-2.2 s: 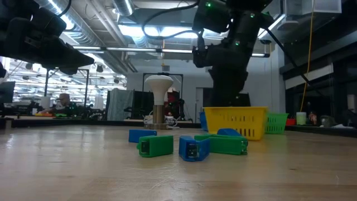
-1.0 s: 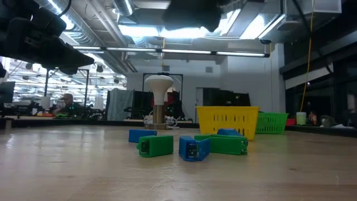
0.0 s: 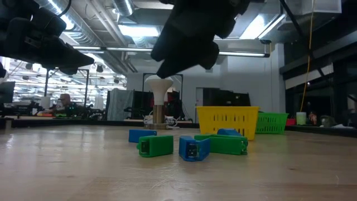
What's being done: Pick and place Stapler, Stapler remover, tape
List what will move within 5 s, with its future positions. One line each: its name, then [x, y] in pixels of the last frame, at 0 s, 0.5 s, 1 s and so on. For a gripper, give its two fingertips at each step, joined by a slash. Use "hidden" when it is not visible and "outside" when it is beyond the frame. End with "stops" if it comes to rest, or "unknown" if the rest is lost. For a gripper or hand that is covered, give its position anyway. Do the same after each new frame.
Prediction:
blue mini stapler: [143, 136] [143, 136] [143, 136] [144, 136] [146, 113] [156, 86] [195, 73] [225, 93] hidden hidden hidden
robot's right gripper: [156, 47]/[160, 65] [152, 89]/[159, 94] [140, 116]/[152, 115] [137, 132]/[149, 130] [143, 124]/[146, 124] [147, 73]/[149, 75] [194, 62]/[195, 64] [224, 93]/[225, 94] [222, 108]/[226, 109] [214, 104]/[218, 106] [203, 67]/[209, 74]

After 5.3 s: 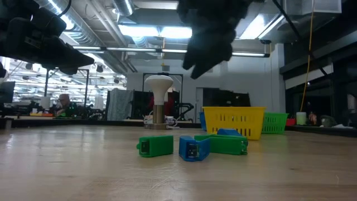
green mini stapler: [156, 146] [156, 146] [156, 146] [152, 145] [153, 133] [162, 105] [171, 77] [176, 60] hidden hidden hidden
blue mini stapler: [194, 149] [194, 149] [194, 149] [202, 149] [208, 149] stops
robot's right gripper: [186, 61]/[194, 70] [199, 63]/[197, 80] [168, 107]/[151, 106] [160, 140]/[145, 126] [151, 137]/[148, 135] [148, 111]/[146, 112] [156, 60]/[155, 62] [194, 53]/[194, 55] [224, 92]/[224, 93] [220, 107]/[221, 108] [210, 106]/[212, 107]

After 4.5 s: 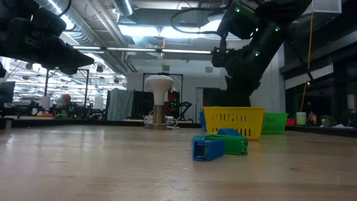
blue mini stapler: [208, 149] [208, 149] [208, 149] [208, 149] [208, 149] [208, 149] [208, 149] [208, 149] [208, 149] [207, 148] [199, 147]
robot's right gripper: [220, 107]/[221, 108] [210, 106]/[212, 107] [198, 90]/[202, 93] [190, 71]/[192, 76] [188, 64]/[190, 70] [189, 59]/[193, 70] [188, 51]/[195, 67] [175, 18]/[175, 39] [199, 79]/[175, 81] [214, 117]/[184, 109] [209, 143]/[187, 135]

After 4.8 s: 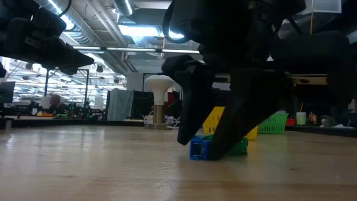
blue mini stapler: [205, 148] [190, 145] [147, 121] [129, 78] [164, 78] [199, 79] [208, 87] [211, 96] [213, 103] stops
robot's right gripper: [211, 144]/[183, 132] [194, 138]/[188, 136] [147, 115]/[146, 114] [129, 73]/[128, 73] [151, 54]/[150, 55] [197, 72]/[197, 73] [214, 92]/[215, 93] [215, 97]/[215, 98] [211, 101]/[211, 101] stops

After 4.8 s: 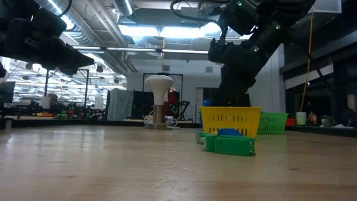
green mini stapler: [230, 145] [230, 145] [230, 145] [230, 145] [230, 145] [230, 145] [230, 145] [230, 145] [230, 145] [221, 144] [219, 143]
green mini stapler: [211, 140] [211, 140] [211, 140] [211, 140] [211, 140] [211, 140] [211, 140] [211, 140] [211, 140] [210, 140] [183, 139]
robot's right gripper: [211, 102]/[212, 103] [212, 102]/[212, 103] [214, 103]/[214, 105] [214, 102]/[215, 105] [212, 98]/[213, 102] [203, 76]/[202, 80] [205, 76]/[202, 81] [225, 96]/[229, 107] [237, 115]/[246, 123] [219, 130]/[231, 138] [216, 130]/[221, 133]

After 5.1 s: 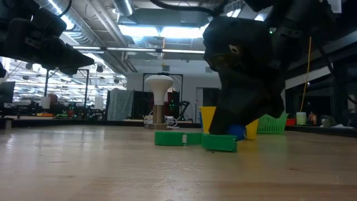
blue staple remover: [233, 132] [230, 103] [227, 73] [228, 49] [240, 53] [244, 77] [242, 103] hidden hidden hidden hidden
robot's right gripper: [215, 127]/[220, 131] [207, 95]/[211, 98] [195, 64]/[199, 67] [216, 40]/[217, 43] [230, 44]/[231, 45] [235, 71]/[236, 72] [232, 96]/[233, 97] [229, 100]/[231, 101] [228, 99]/[231, 102] [222, 84]/[225, 87] [217, 65]/[217, 70]

